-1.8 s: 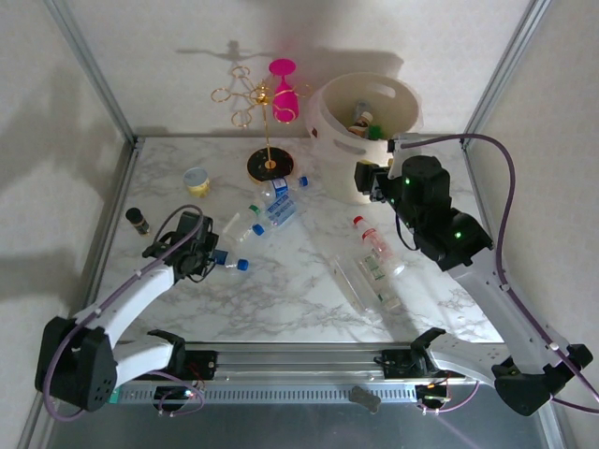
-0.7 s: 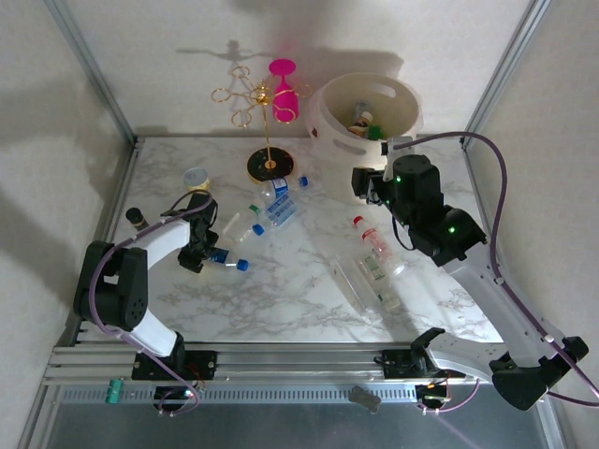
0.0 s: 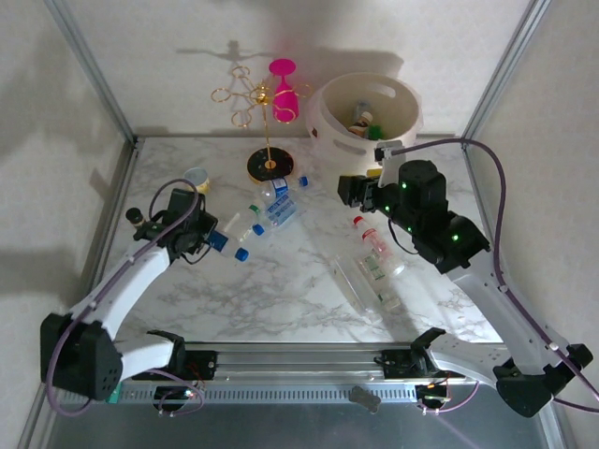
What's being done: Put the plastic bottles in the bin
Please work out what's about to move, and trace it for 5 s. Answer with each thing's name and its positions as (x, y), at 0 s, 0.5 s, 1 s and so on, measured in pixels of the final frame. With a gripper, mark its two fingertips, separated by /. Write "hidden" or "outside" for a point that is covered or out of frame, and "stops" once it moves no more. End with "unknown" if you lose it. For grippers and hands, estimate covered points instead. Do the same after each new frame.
blue-capped bottle with blue and red label: (214, 240) (241, 229) (267, 219) (294, 208) (295, 204) (314, 173) (369, 102) (374, 94) (367, 106) (364, 120) (370, 131)
robot's left gripper: (204, 242)/(208, 227) (267, 192)/(270, 182) (293, 185)/(291, 179) (299, 187)/(297, 181) (300, 187)/(297, 178) (257, 178)/(267, 168) (239, 199)/(258, 190) (241, 207)/(261, 199) (243, 207)/(263, 199) (240, 206)/(262, 198) (236, 206)/(258, 197)
robot's right gripper: (345, 174)/(370, 170) (307, 194)/(324, 186) (297, 211)/(302, 200) (297, 210)/(298, 204) (298, 208)/(298, 203) (309, 179)/(318, 176) (367, 98)/(382, 100) (369, 96)/(382, 97) (359, 110)/(374, 110) (354, 112)/(378, 112) (376, 87)/(402, 88)

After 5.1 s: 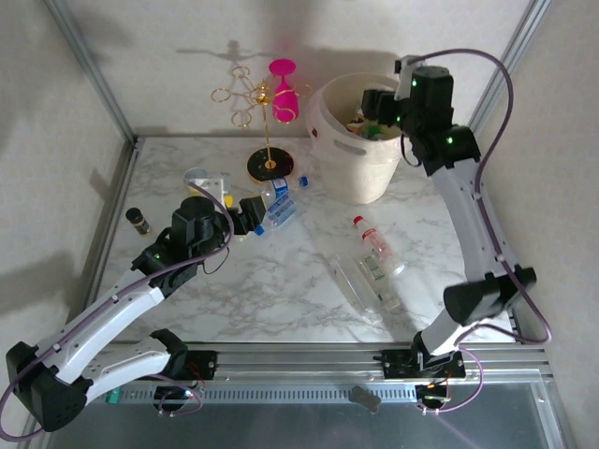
clear square bottle with white cap: (354, 286) (354, 286) (354, 286) (354, 286) (350, 287) (343, 288) (355, 226) (380, 122) (380, 87) (363, 98) (356, 104)
robot's left gripper: (235, 207)/(257, 198) (238, 232)/(257, 219) (244, 247)/(263, 233) (245, 247)/(265, 234) (245, 247)/(266, 236) (245, 246)/(266, 235) (247, 222)/(267, 211) (257, 206)/(277, 197) (263, 205)/(283, 195) stops
robot's right gripper: (372, 94)/(398, 95) (330, 203)/(352, 197) (335, 267)/(356, 262) (342, 275)/(364, 269) (337, 281)/(360, 274) (334, 283)/(351, 277) (315, 238)/(332, 233) (369, 101)/(387, 105) (389, 55)/(401, 64) (361, 80)/(372, 90) (354, 89)/(370, 103)

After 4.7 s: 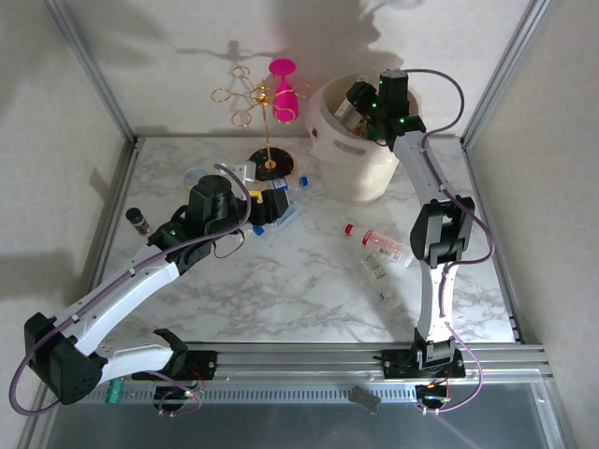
clear bottle with white and green label: (380, 280) (380, 280) (380, 280) (380, 280) (380, 280) (381, 280) (383, 282) (384, 283) (384, 283) (378, 259) (381, 168)
robot's left gripper: (264, 205)/(284, 195) (262, 204)/(283, 193) (253, 200)/(273, 190) (249, 210)/(270, 199) (250, 210)/(271, 200) (254, 226)/(274, 215) (258, 242)/(279, 231) (259, 248)/(279, 235) (258, 249)/(278, 236) (257, 227)/(278, 216) (255, 198)/(275, 189)
robot's right gripper: (356, 89)/(367, 99) (363, 84)/(382, 100) (378, 92)/(400, 101) (348, 214)/(378, 217) (355, 250)/(387, 257) (351, 261)/(380, 265) (366, 251)/(389, 264) (372, 279)/(403, 297) (373, 288)/(392, 298) (370, 269)/(385, 280) (360, 173)/(380, 178)

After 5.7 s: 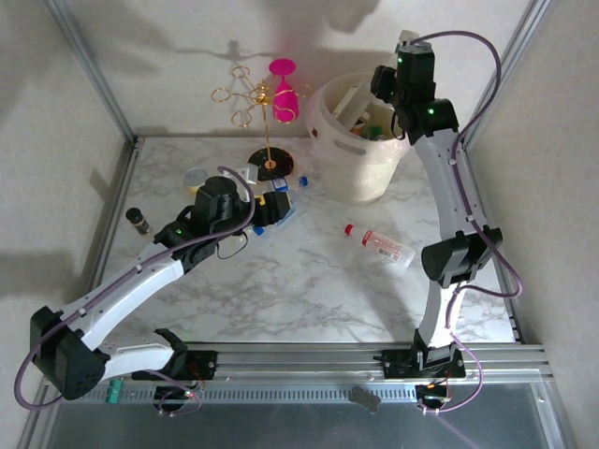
clear bottle with white and green label: (397, 71) (387, 103) (382, 116) stops
clear bottle with green cap: (238, 227) (238, 227) (238, 227) (238, 227) (238, 227) (238, 227) (238, 227) (240, 226) (242, 225) (250, 219) (271, 203)
blue-capped bottle with light blue label: (278, 213) (278, 213) (278, 213) (278, 213) (278, 213) (278, 213) (279, 213) (284, 212) (289, 210) (293, 210) (295, 210)
robot's left gripper: (267, 209)/(285, 198) (256, 223)/(272, 208) (256, 224)/(272, 208) (253, 216)/(271, 200) (235, 210)/(254, 193) (222, 218)/(242, 201) (225, 220)/(248, 207) (233, 227)/(256, 214) (239, 234)/(259, 224) (236, 226)/(253, 216) (266, 210)/(283, 206)
robot's right gripper: (387, 74)/(407, 79) (385, 99)/(404, 102) (381, 115)/(399, 116) (377, 107)/(404, 110) (374, 104)/(403, 107) (332, 181)/(355, 177) (325, 207)/(346, 202) (321, 209)/(342, 203) (318, 211)/(339, 205) (318, 211)/(338, 205) (314, 200)/(333, 196)

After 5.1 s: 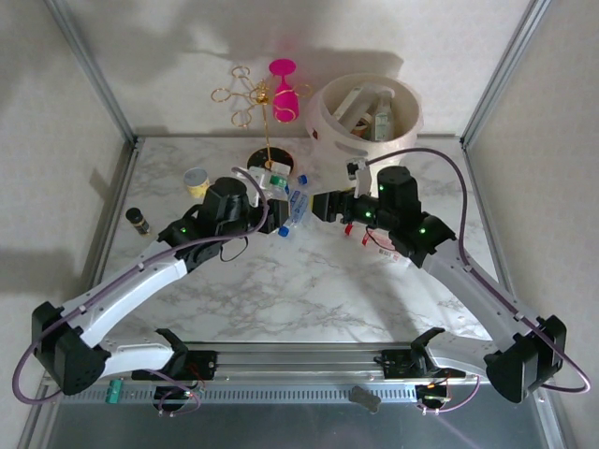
clear bottle with green cap: (274, 201) (292, 209) (298, 211) (300, 211) (303, 208) (331, 156) (369, 104) (366, 108) (361, 118) (362, 125) (363, 128)
robot's left gripper: (268, 208)/(285, 206) (286, 217)/(302, 220) (286, 216)/(304, 220) (290, 216)/(307, 220) (288, 214)/(311, 220) (262, 189)/(287, 192) (245, 216)/(268, 211) (251, 218)/(273, 213) (252, 219)/(275, 214) (250, 218)/(273, 213) (257, 209)/(279, 201)
robot's right gripper: (313, 197)/(331, 193) (303, 181)/(317, 178) (301, 180)/(313, 180) (302, 181)/(310, 182) (304, 181)/(310, 182) (369, 109)/(378, 113) (405, 61)/(412, 69) (394, 79)/(402, 86) (371, 101)/(382, 108) (379, 85)/(398, 97) (385, 89)/(406, 97)

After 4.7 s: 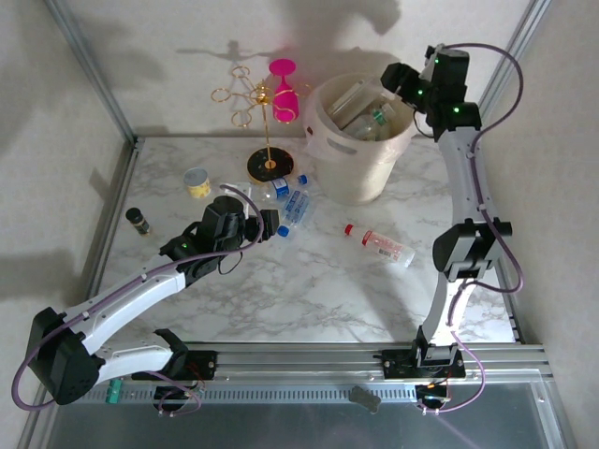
blue-capped bottle with light blue label: (295, 210) (295, 210) (295, 210) (294, 211) (290, 212) (289, 208) (289, 200) (286, 194) (285, 194) (294, 180) (303, 166)
robot's left gripper: (250, 218)/(273, 212) (266, 204)/(289, 196) (278, 203)/(302, 196) (285, 208)/(309, 204) (289, 213)/(305, 211) (283, 211)/(299, 209) (286, 202)/(302, 202) (283, 197)/(299, 198) (283, 196)/(299, 199) (282, 197)/(306, 200) (257, 185)/(280, 188)
robot's right gripper: (389, 74)/(409, 85) (378, 112)/(399, 119) (395, 154)/(416, 158) (395, 170)/(418, 172) (393, 173)/(415, 176) (392, 173)/(413, 175) (361, 173)/(378, 175) (305, 173)/(323, 174) (283, 174)/(296, 175) (288, 170)/(298, 172) (343, 98)/(353, 104)

